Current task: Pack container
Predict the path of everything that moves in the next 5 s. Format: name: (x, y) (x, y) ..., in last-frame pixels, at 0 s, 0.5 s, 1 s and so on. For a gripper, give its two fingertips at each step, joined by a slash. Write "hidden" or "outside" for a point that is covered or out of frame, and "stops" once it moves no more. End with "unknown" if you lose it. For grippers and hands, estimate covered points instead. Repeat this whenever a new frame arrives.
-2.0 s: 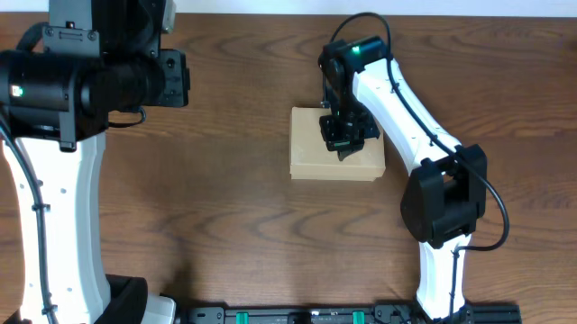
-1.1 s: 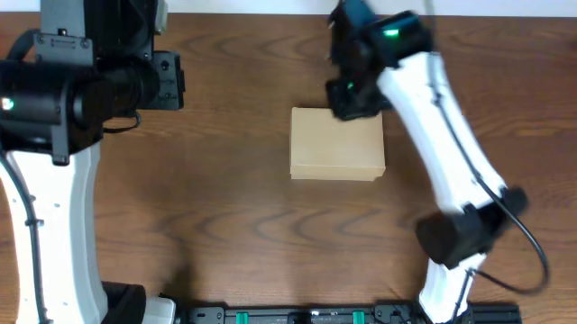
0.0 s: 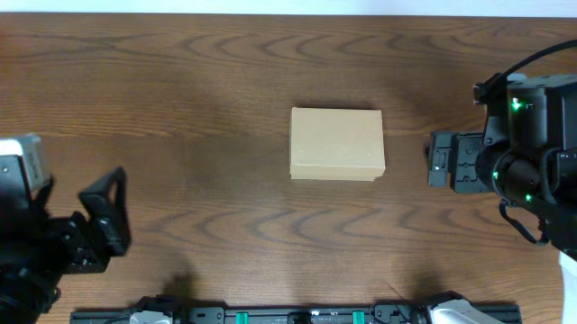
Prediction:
robot's right gripper: (426, 146)/(492, 144) (424, 149)/(489, 147) (424, 150)/(489, 147) (425, 149)/(491, 145) (468, 132)/(543, 130) (454, 124)/(524, 119) (421, 166)/(478, 158) (416, 170)/(472, 162) (407, 180)/(460, 172) (416, 171)/(475, 163) (422, 172)/(485, 165)

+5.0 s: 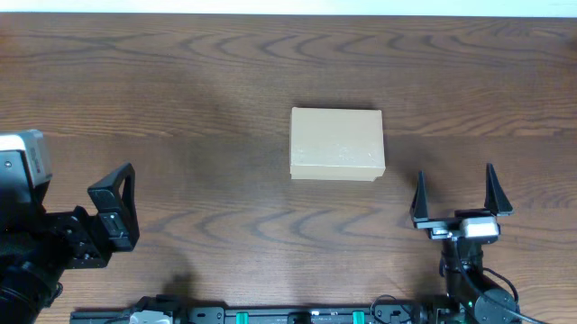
robot's left gripper: (50, 171)/(130, 167) (50, 171)/(130, 167) (50, 171)/(130, 167) (50, 171)/(130, 167) (50, 171)/(130, 167) (50, 171)/(130, 167) outside/(88, 161) (43, 122)/(139, 147) (117, 178)/(171, 176) (107, 183)/(155, 170) (90, 179)/(139, 163)
robot's right gripper: (422, 172)/(485, 165) (411, 173)/(468, 165) (402, 184)/(453, 176) (410, 181)/(460, 179) stops

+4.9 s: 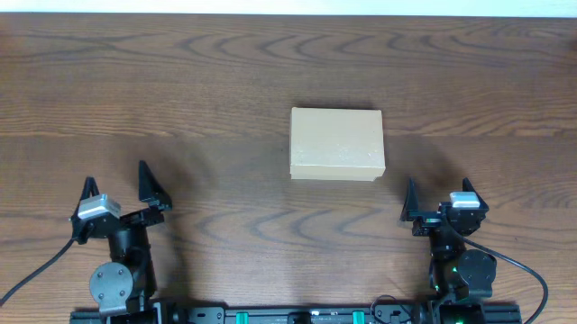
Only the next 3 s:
robot's left gripper: (91, 178)/(140, 162) (93, 183)/(141, 167) (108, 195)/(152, 179) stops

